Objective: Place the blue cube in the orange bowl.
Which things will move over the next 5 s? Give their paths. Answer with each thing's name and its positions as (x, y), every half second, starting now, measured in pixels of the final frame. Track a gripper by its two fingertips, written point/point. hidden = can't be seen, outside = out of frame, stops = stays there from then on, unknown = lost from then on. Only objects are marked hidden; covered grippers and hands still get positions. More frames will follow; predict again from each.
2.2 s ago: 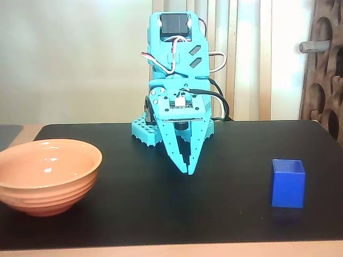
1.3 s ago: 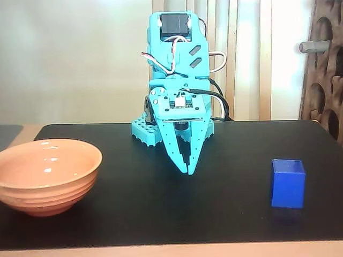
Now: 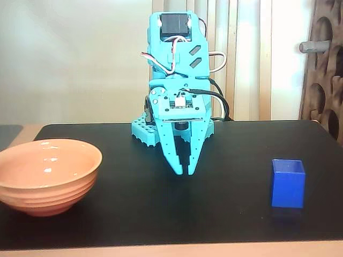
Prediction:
gripper: (187, 174)/(182, 174) (188, 175)/(139, 176) (188, 174)/(134, 176) (188, 174)/(135, 176) (188, 182)/(136, 183) (189, 170)/(135, 171) (192, 157)/(135, 158) (212, 145)/(154, 150) (235, 142)/(178, 151) (256, 133)/(200, 146) (271, 129)/(217, 144)

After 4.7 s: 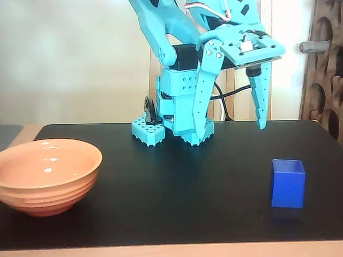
gripper: (262, 131)/(207, 145) (277, 127)/(223, 144) (298, 118)/(246, 140) (318, 122)/(266, 146) (321, 127)/(267, 150) (321, 127)/(268, 150) (315, 135)/(261, 155) (313, 138)/(258, 157) (312, 149)/(257, 165) (306, 156)/(250, 169) (302, 166)/(247, 177)

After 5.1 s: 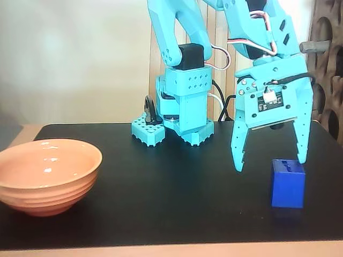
gripper: (302, 166)/(246, 177) (312, 162)/(257, 175) (313, 164)/(258, 176) (314, 167)/(259, 180) (315, 171)/(260, 182) (315, 174)/(260, 185) (314, 179)/(259, 188) (312, 185)/(256, 191) (313, 187)/(258, 193) (312, 189)/(257, 195) (312, 190)/(261, 195)

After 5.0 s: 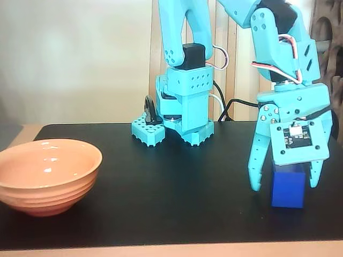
blue cube: (288, 183) (294, 182) (297, 182) (295, 180) (291, 162) (280, 135) (244, 107) (185, 85) (138, 77) (103, 75) (80, 73)
gripper: (312, 190)/(261, 195) (313, 191)/(283, 194) (316, 191)/(287, 195) (314, 192)/(284, 195) (312, 173)/(280, 181) (309, 149)/(275, 160) (272, 120)/(239, 133) (208, 102)/(177, 111) (157, 96)/(129, 100) (119, 94)/(93, 94) (95, 93)/(70, 89)

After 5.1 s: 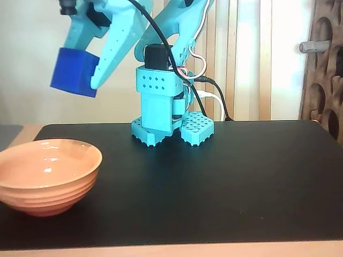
blue cube: (76, 72) (61, 91) (54, 120) (50, 146) (41, 160) (34, 168) (37, 173) (44, 175) stops
gripper: (91, 92)/(66, 88) (77, 110)/(52, 104) (69, 139)/(43, 132) (64, 164)/(39, 157) (54, 177)/(30, 169) (50, 186)/(26, 177) (52, 189)/(28, 181) (52, 189)/(23, 180) (51, 187)/(14, 175) (56, 161)/(14, 149) (80, 128)/(36, 118)

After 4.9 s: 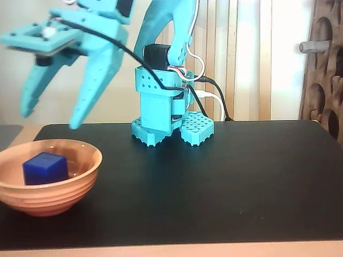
gripper: (72, 131)/(29, 121) (120, 113)/(71, 107) (173, 109)/(122, 108) (213, 117)/(165, 121) (218, 132)/(173, 137) (208, 150)/(165, 153) (197, 160)/(156, 162) (190, 167)/(149, 168) (187, 180)/(146, 180) (189, 176)/(146, 178) (189, 175)/(163, 177)

